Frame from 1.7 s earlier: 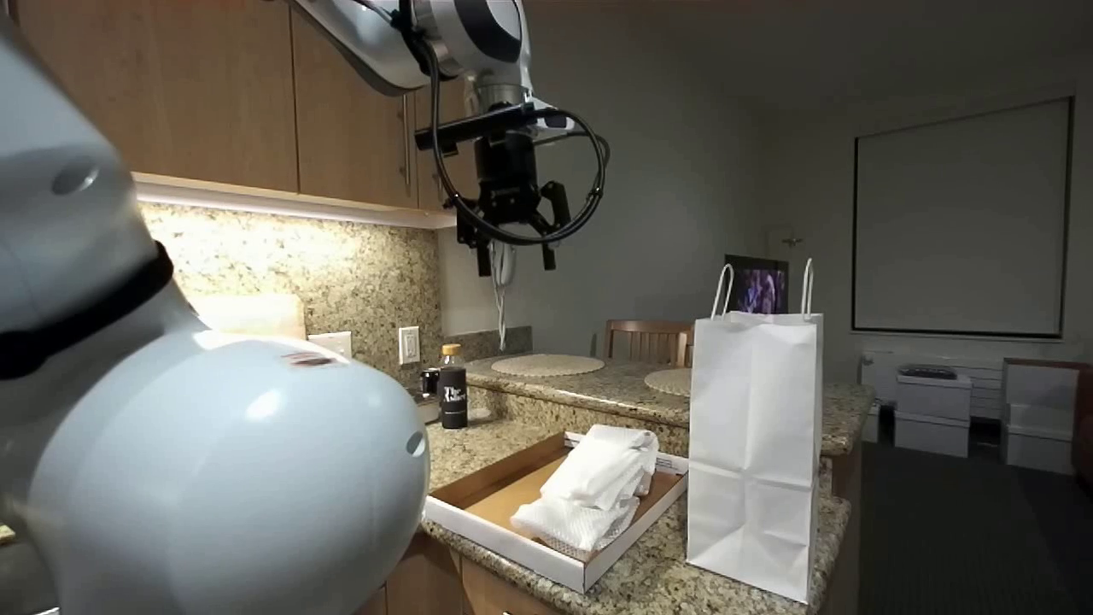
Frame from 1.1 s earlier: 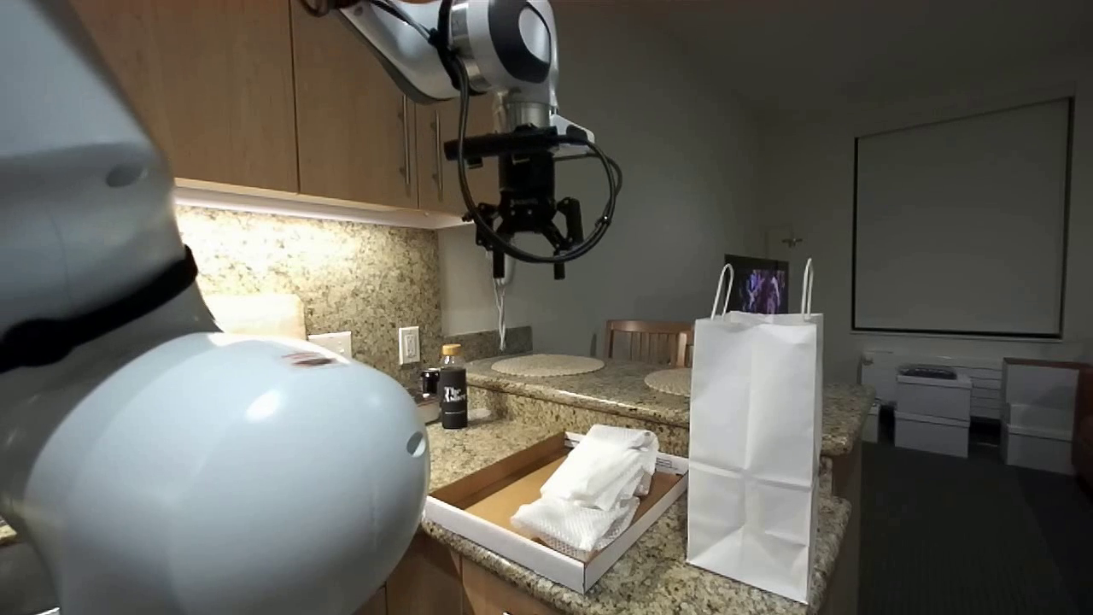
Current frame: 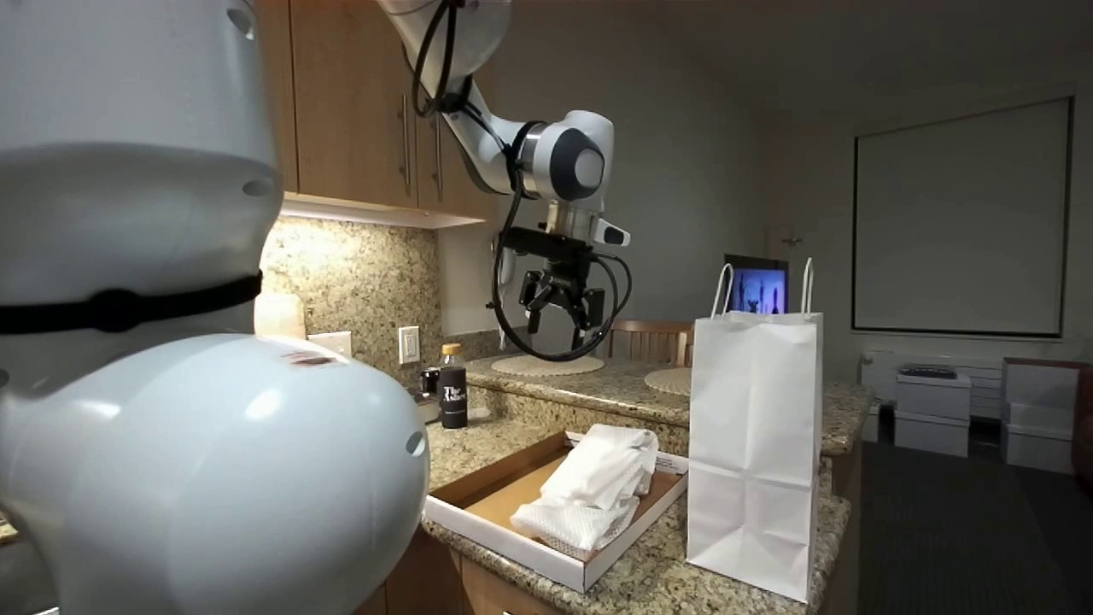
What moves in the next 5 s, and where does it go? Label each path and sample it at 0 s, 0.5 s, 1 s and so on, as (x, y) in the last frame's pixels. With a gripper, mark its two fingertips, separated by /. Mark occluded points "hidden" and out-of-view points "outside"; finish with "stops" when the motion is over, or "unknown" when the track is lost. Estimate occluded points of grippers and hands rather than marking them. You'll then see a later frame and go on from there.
crumpled white paper towel: (601, 472) (603, 472) (605, 473) (611, 479) (618, 485) (608, 481) (595, 472) (576, 457) (568, 443) (563, 394) (566, 279)
gripper: (575, 350)/(534, 335) (561, 404)/(527, 389) (586, 452)/(560, 436) (624, 478)/(602, 471) (619, 489)/(605, 489) (601, 494)/(596, 491) (594, 471)/(590, 469) (576, 446)/(571, 443) (574, 448)/(571, 447) (566, 387)/(563, 386) (564, 261)/(559, 260)

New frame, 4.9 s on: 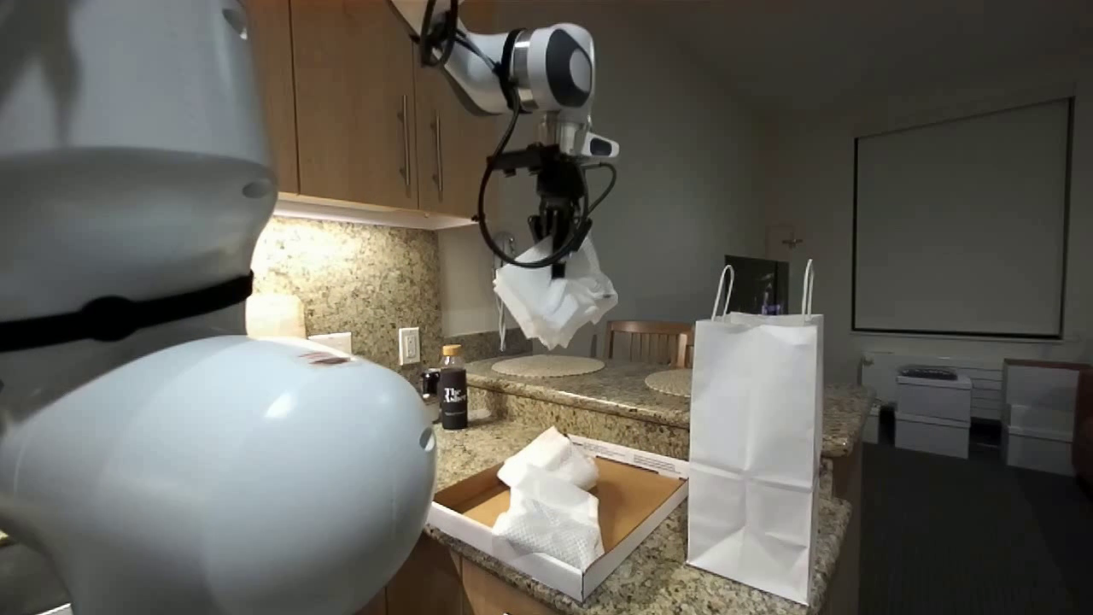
crumpled white paper towel: (555, 292) (637, 197) (736, 176) (756, 244) (763, 258) (773, 236) (776, 245) (780, 254) (786, 275) (790, 293) (772, 284)
white paper bag: (753, 449) (753, 449) (753, 449) (753, 449) (753, 449) (753, 449) (752, 449) (752, 449) (786, 449) (819, 449) (808, 447)
gripper: (558, 277)/(554, 277) (641, 175)/(634, 174) (737, 154)/(729, 152) (759, 223)/(752, 221) (773, 235)/(765, 232) (783, 200)/(775, 195) (784, 199)/(777, 194) (792, 221)/(785, 216) (785, 268)/(778, 266) (779, 280)/(772, 278) (759, 266)/(751, 264)

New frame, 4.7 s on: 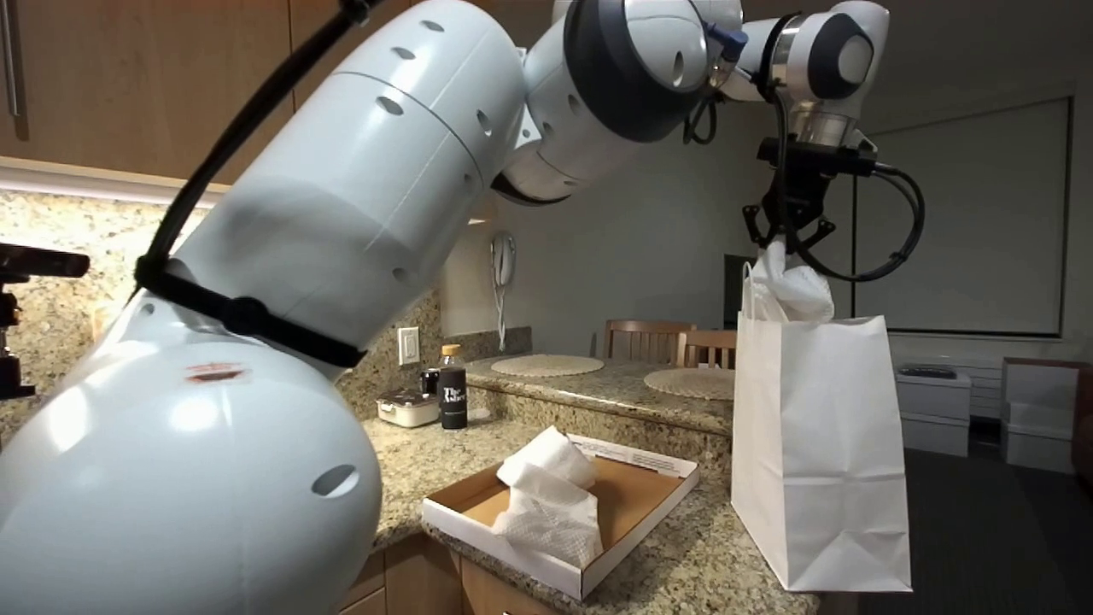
crumpled white paper towel: (786, 290) (760, 278) (747, 265) (743, 266) (744, 246) (749, 263) hidden hidden hidden hidden hidden
white paper bag: (818, 449) (800, 444) (797, 442) (791, 442) (782, 444) (781, 445) (779, 447) stops
gripper: (773, 276)/(765, 274) (747, 255)/(739, 254) (735, 239)/(727, 238) (733, 241)/(725, 240) (734, 223)/(727, 222) (739, 235)/(732, 234) (745, 253)/(737, 252) (746, 250)/(726, 246) (759, 245)/(712, 235) (730, 251)/(671, 238) (642, 261)/(585, 252)

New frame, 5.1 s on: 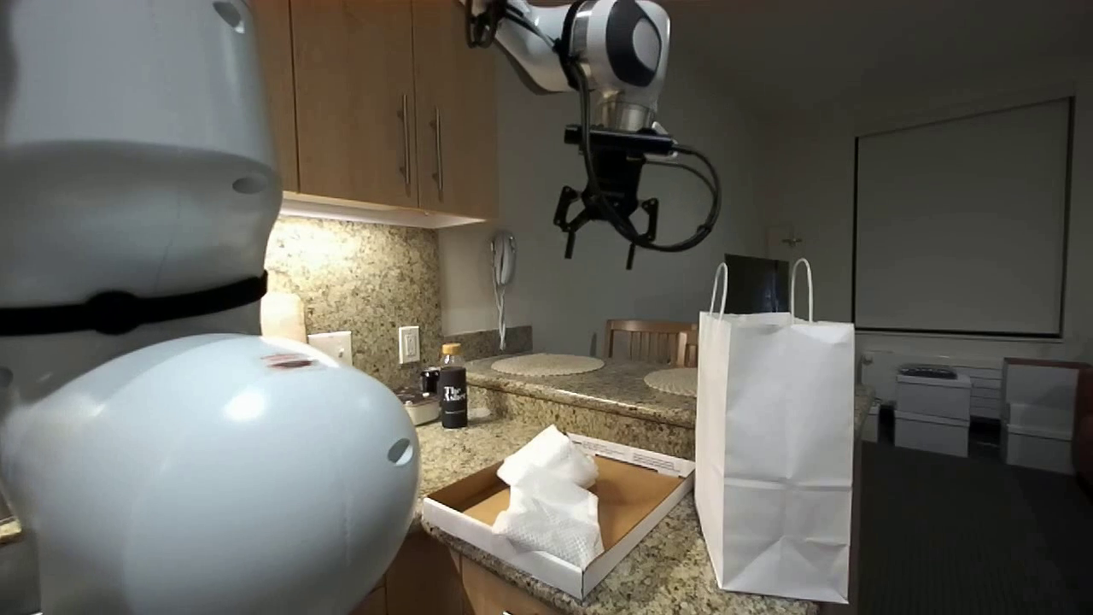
embossed white paper towel: (550, 518) (550, 518) (550, 518) (550, 519) (557, 528) (563, 525) (568, 515) (571, 503) (562, 457) (558, 406) (553, 333)
gripper: (627, 270)/(571, 260) (572, 365)/(522, 347) (544, 453)/(497, 435) (569, 494)/(526, 482) (579, 514)/(542, 507) (566, 506)/(551, 503) (556, 492)/(554, 491) (570, 460)/(567, 459) (562, 409)/(559, 407) (559, 358)/(555, 357) (549, 283)/(545, 283)

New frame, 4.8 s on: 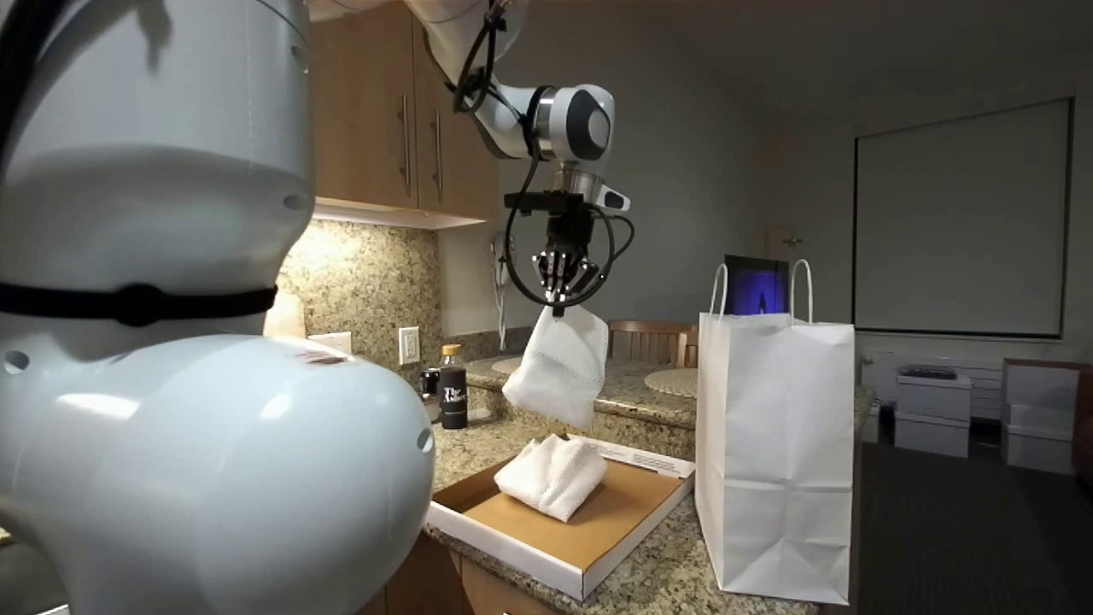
embossed white paper towel: (558, 367) (544, 282) (593, 195) (671, 144) (740, 176) (784, 219) (809, 255) (828, 282) stops
gripper: (557, 317)/(553, 316) (541, 228)/(537, 227) (588, 133)/(583, 132) (665, 80)/(660, 79) (733, 113)/(727, 112) (774, 155)/(769, 154) (789, 202)/(785, 202) (793, 242)/(788, 243) (803, 253)/(800, 253) (803, 243)/(787, 248) (791, 220)/(749, 238)

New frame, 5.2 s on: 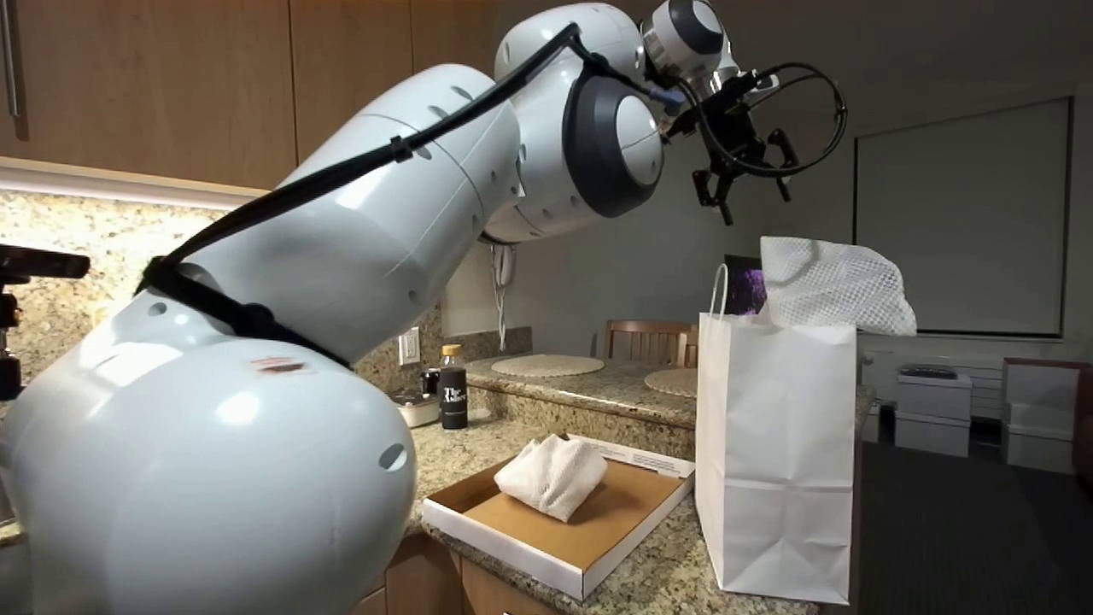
embossed white paper towel: (832, 289) (830, 289) (830, 289) (819, 289) (807, 289) hidden hidden hidden hidden hidden hidden
gripper: (788, 201)/(735, 223) (856, 142)/(785, 156) (949, 181)/(875, 179) (973, 273)/(911, 264) (972, 275)/(901, 289) (927, 265)/(843, 283) (877, 219)/(791, 231) (776, 200)/(705, 204) (675, 189)/(617, 187) (587, 216)/(536, 202) (582, 292)/(536, 279)

